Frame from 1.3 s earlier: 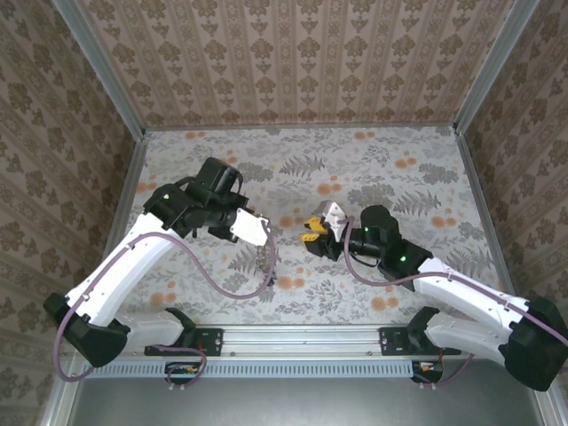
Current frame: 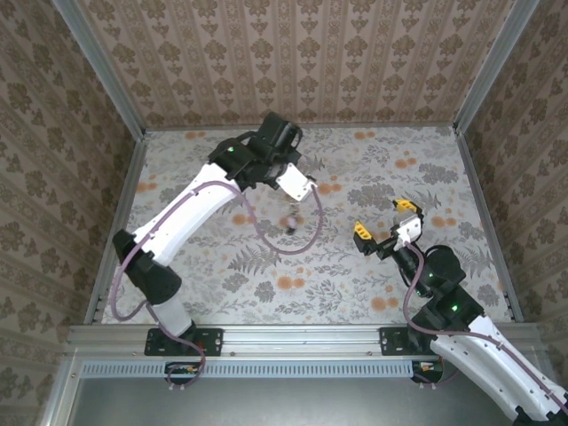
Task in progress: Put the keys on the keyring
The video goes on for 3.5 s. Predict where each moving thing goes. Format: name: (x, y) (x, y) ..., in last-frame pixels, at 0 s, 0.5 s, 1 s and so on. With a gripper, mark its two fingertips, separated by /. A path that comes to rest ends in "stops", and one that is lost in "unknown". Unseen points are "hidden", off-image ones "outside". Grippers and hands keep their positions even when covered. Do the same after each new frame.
large metal keyring with tagged keys: (293, 200) (319, 207) (294, 226) (287, 228) (281, 230) (276, 231) stops
robot's left gripper: (288, 164)/(288, 165) (313, 186)/(313, 187) (262, 223)/(262, 224) (240, 220)/(241, 229) (192, 200)/(221, 212) (186, 203)/(215, 208) (180, 201)/(209, 204) (177, 201)/(207, 203)
robot's right gripper: (358, 220)/(392, 202) (366, 216)/(402, 201) (366, 217)/(401, 202) (371, 216)/(408, 205) (393, 210)/(432, 208) (379, 221)/(412, 218) (375, 199)/(406, 197) (380, 197)/(411, 197)

